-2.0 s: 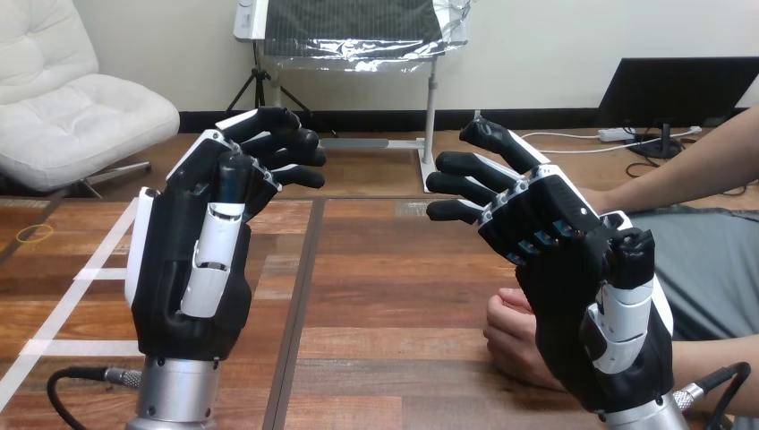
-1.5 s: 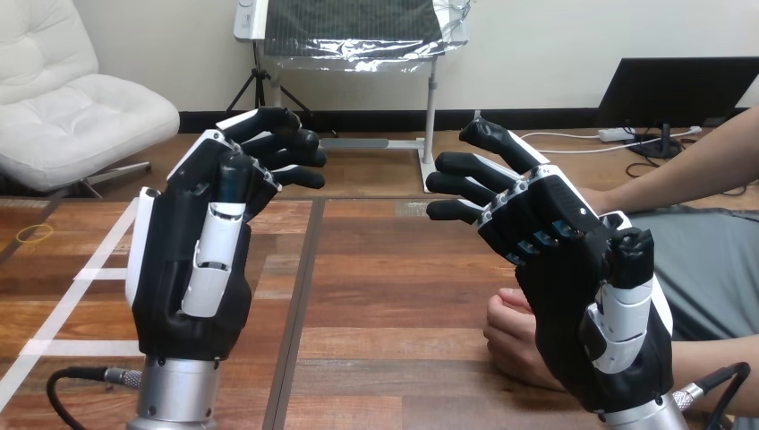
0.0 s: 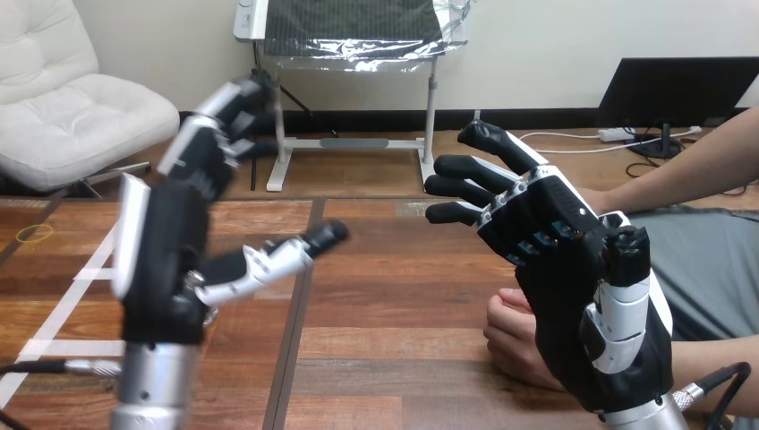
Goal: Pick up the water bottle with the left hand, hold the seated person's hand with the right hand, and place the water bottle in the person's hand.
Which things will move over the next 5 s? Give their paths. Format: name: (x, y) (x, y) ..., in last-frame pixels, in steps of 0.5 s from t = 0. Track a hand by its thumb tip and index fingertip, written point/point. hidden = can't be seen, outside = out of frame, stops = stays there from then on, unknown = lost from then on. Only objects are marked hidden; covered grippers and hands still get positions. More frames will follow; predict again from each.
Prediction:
left robot hand: (343, 229)/(266, 77) (311, 186)/(216, 42) (280, 143)/(166, 7) (266, 118)/(149, 0) (253, 115)/(138, 0) (240, 129)/(130, 24) (234, 145)/(123, 50) (229, 160)/(117, 71) (224, 175)/(110, 91) (228, 185)/(117, 105) (232, 190)/(126, 112)

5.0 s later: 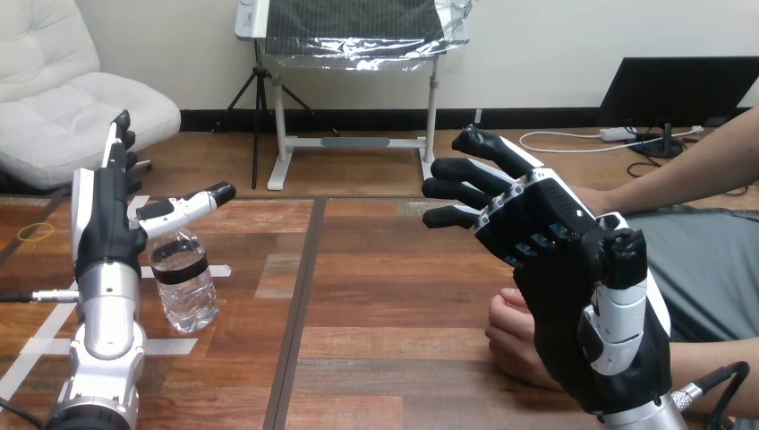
left robot hand: (232, 190)/(126, 112) (236, 194)/(130, 119) (241, 200)/(138, 128) (242, 210)/(142, 145) (240, 224)/(144, 168) (239, 246)/(142, 191) (237, 263)/(140, 211) (236, 272)/(139, 227) (238, 273)/(143, 231) (241, 265)/(150, 227) (243, 259)/(151, 222)

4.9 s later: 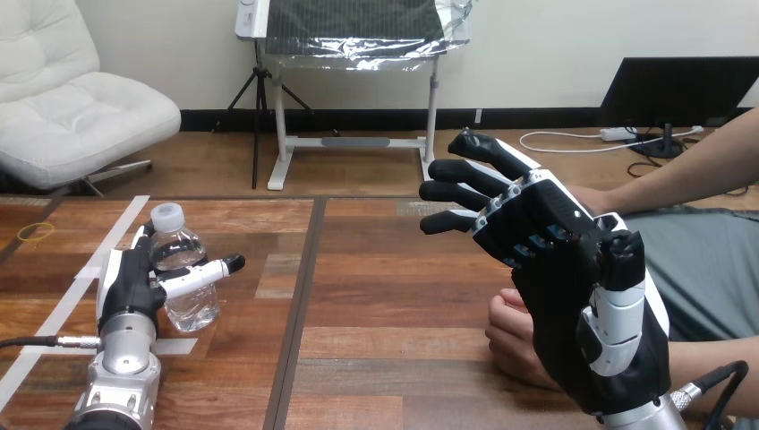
clear plastic water bottle: (183, 271) (184, 270) (186, 269) (190, 267) (195, 265) (200, 265) (204, 265) (206, 256) (204, 239) (205, 228) (208, 221)
left robot hand: (243, 260)/(151, 222) (244, 257)/(153, 221) (245, 257)/(155, 224) (250, 262)/(162, 229) (255, 268)/(171, 234) (253, 268)/(206, 243) (252, 262)/(224, 245) (254, 252)/(227, 236) (253, 233)/(226, 219) (255, 221)/(228, 208) (260, 214)/(231, 203)
right robot hand: (621, 236)/(448, 146) (621, 236)/(448, 146) (621, 236)/(448, 147) (621, 236)/(448, 147) (622, 236)/(447, 148) (624, 236)/(446, 148) (625, 237)/(446, 149) (625, 237)/(447, 149) (583, 231)/(449, 152) (557, 236)/(469, 163) (548, 249)/(501, 178)

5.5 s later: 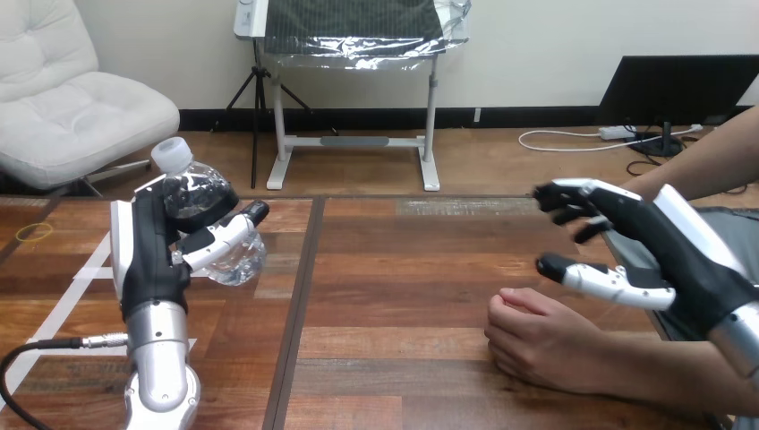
clear plastic water bottle: (211, 215) (216, 201) (218, 176) (222, 166) (224, 166) (221, 166) (216, 165) (217, 165) (216, 165) (214, 165) (210, 166)
left robot hand: (264, 208)/(235, 197) (274, 195)/(244, 186) (280, 170)/(249, 161) (286, 161)/(254, 150) (288, 163)/(256, 151) (285, 161)/(253, 150) (280, 159)/(248, 150) (282, 160)/(250, 150) (280, 160)/(248, 150) (278, 160)/(246, 150) (273, 160)/(241, 150)
right robot hand: (538, 263)/(534, 192) (570, 282)/(570, 205) (606, 299)/(605, 217) (631, 313)/(629, 230) (638, 339)/(631, 254) (634, 367)/(618, 279) (629, 385)/(606, 295) (627, 394)/(598, 304) (628, 401)/(595, 309) (633, 409)/(595, 320) (639, 414)/(602, 330)

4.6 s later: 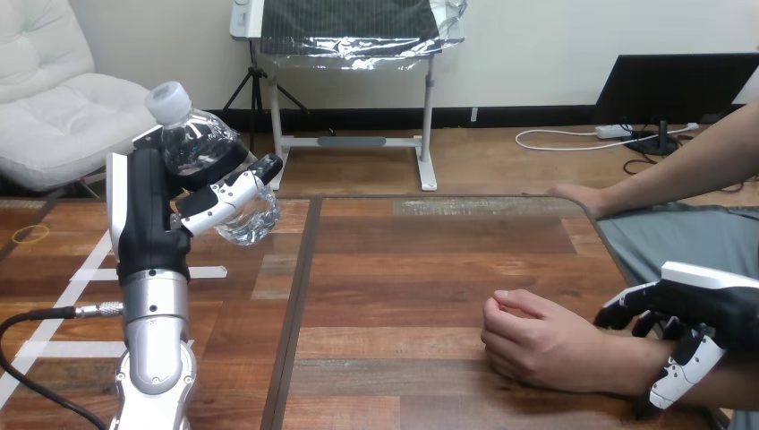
right robot hand: (634, 411)/(595, 322) (640, 415)/(604, 331) (637, 413)/(607, 336) (636, 410)/(611, 337) (637, 411)/(614, 338) (638, 411)/(617, 340) (637, 414)/(618, 342) (631, 414)/(618, 342) (612, 402)/(617, 341) (606, 398)/(615, 340) (602, 396)/(613, 339)

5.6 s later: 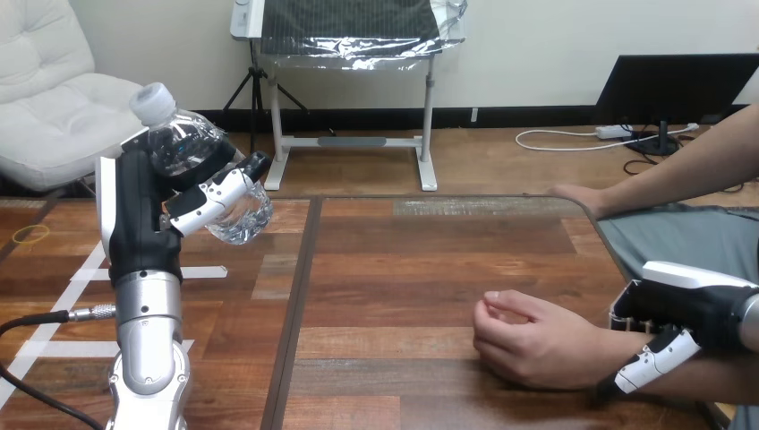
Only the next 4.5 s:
right robot hand: (598, 393)/(611, 339) (601, 389)/(605, 329) (604, 385)/(599, 319) (605, 377)/(594, 307) (602, 362)/(592, 290) (600, 351)/(589, 276) (599, 346)/(585, 266) (599, 346)/(578, 257) (598, 349)/(568, 249) (598, 352)/(560, 242)
human hand on the left: (485, 296)/(478, 306) (479, 284)/(464, 296) (472, 273)/(451, 286) (466, 259)/(437, 277) (461, 241)/(422, 270) (457, 228)/(412, 266) (456, 221)/(407, 265) (456, 224)/(407, 271) (456, 233)/(410, 282) (457, 240)/(413, 290)

